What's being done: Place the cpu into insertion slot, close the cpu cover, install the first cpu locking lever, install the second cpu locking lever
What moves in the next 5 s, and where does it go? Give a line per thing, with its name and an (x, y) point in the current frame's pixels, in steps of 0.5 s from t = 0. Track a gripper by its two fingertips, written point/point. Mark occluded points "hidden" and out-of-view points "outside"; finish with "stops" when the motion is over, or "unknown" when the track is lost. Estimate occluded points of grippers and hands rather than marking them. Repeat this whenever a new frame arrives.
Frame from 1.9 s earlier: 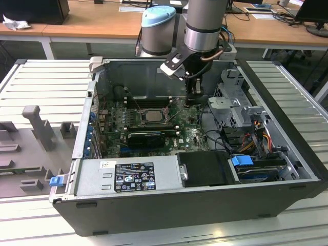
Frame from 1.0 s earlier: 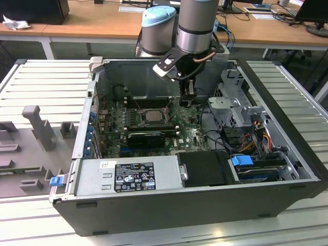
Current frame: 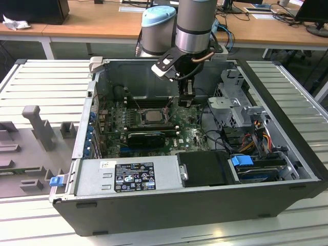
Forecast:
metal CPU socket cover: (171, 107) (170, 107) (170, 107) (170, 107) (169, 107) (169, 107) (167, 107) (166, 107) (165, 107) (161, 110) (157, 114)
gripper: (182, 106)/(182, 106) (182, 106)/(182, 106) (181, 106)/(181, 106) (180, 106)/(180, 106) (180, 106)/(180, 106) (179, 106)/(179, 106) (177, 106)/(177, 106) (176, 106)/(176, 106) (173, 106)/(173, 106) (167, 107)/(167, 107) (165, 110)/(165, 110)

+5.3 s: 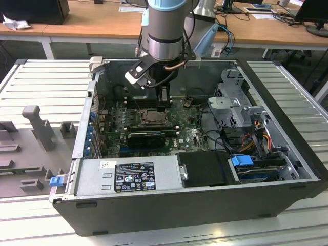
gripper: (161, 111)/(161, 111) (158, 112)/(158, 112) (156, 113)/(156, 112) (155, 113)/(155, 112) (155, 112)/(155, 112) (155, 111)/(155, 111) (155, 110)/(155, 110) (155, 109)/(155, 109) (155, 108)/(155, 107) (155, 104)/(155, 104) (156, 102)/(156, 102)

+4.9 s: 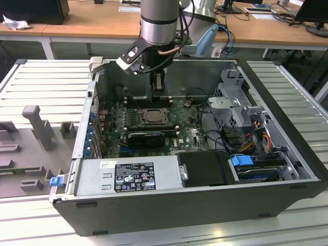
gripper: (156, 102)/(156, 102) (156, 101)/(156, 101) (156, 99)/(156, 99) (156, 97)/(156, 97) (156, 96)/(156, 96) (156, 95)/(156, 95) (156, 93)/(156, 93) stops

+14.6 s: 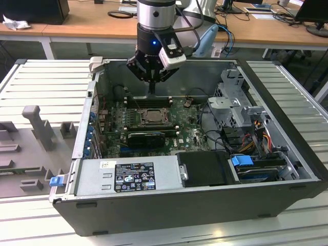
gripper: (152, 93)/(152, 93) (152, 93)/(151, 93) (150, 94)/(150, 94) (150, 95)/(149, 95) (146, 95)/(146, 95) (145, 95)/(145, 95) (143, 95)/(143, 95) (139, 95)/(139, 95) (137, 100)/(136, 100) (133, 101)/(133, 101) (130, 102)/(129, 102)

